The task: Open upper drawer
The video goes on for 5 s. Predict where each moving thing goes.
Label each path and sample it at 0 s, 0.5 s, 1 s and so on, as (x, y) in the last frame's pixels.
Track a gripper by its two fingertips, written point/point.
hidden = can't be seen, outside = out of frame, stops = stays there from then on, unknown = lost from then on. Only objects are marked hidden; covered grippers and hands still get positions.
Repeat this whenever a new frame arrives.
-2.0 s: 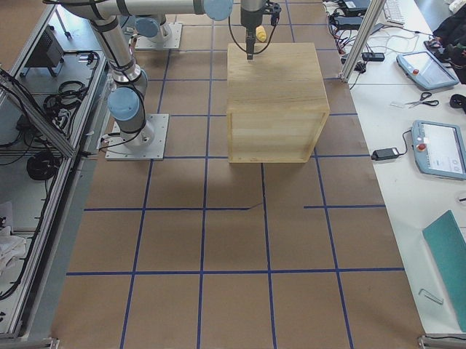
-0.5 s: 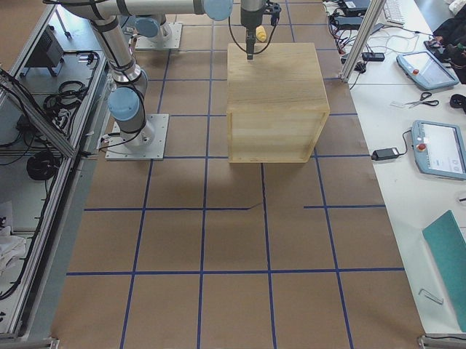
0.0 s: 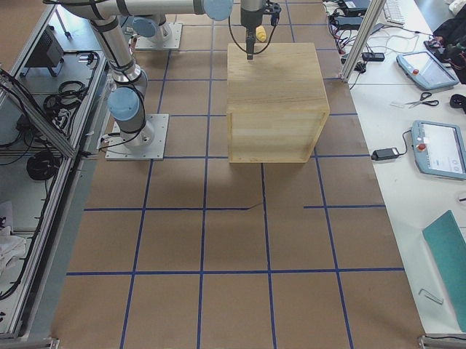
robot's left gripper: outside (257, 4)/(261, 12) (259, 18)/(263, 25) (257, 28)/(261, 35) (260, 35)/(264, 43) (259, 40)/(263, 47) (258, 43)/(262, 50) (259, 43)/(263, 50) (260, 44)/(265, 49) (259, 47)/(266, 53) (261, 48)/(268, 53)

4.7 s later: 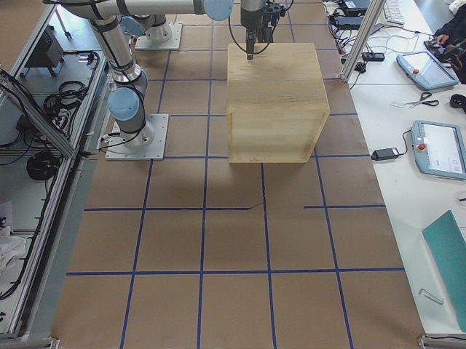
robot's left gripper: (260, 47)/(267, 53) (260, 48)/(267, 54) (260, 50)/(267, 56) (261, 51)/(268, 57) (263, 50)/(269, 56) (265, 47)/(270, 55) (265, 46)/(270, 54) (266, 44)/(270, 52) (267, 41)/(270, 50) (268, 38)/(271, 46) (270, 34)/(272, 42)

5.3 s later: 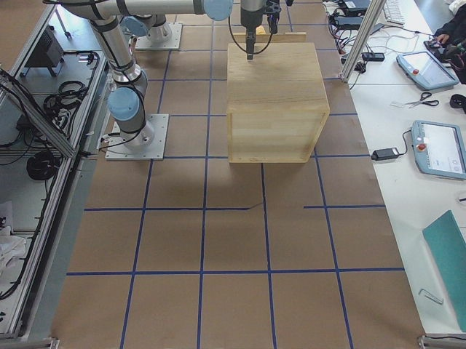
wooden upper drawer: (271, 62) (270, 58) (270, 57) (270, 56) (270, 56) (270, 56) (270, 56) (270, 54) (270, 53) (270, 51) (269, 49)
robot's left gripper: (271, 31)/(273, 40) (272, 27)/(275, 37) (273, 23)/(275, 32) (274, 21)/(275, 30) (271, 22)/(274, 31) (271, 25)/(273, 33) (271, 26)/(273, 34) (271, 25)/(273, 34) (272, 23)/(274, 32) (273, 21)/(274, 30) (274, 19)/(275, 28)

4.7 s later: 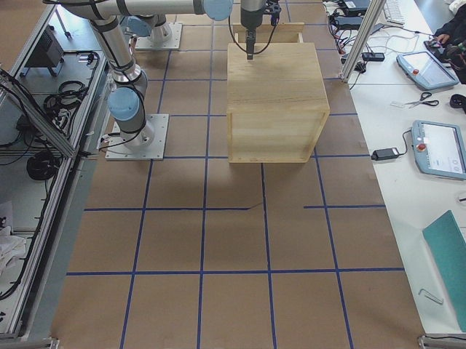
robot's left gripper: (274, 20)/(274, 29) (275, 18)/(275, 28) (275, 16)/(276, 26) (272, 12)/(272, 22) outside/(268, 9) outside outside outside outside stops

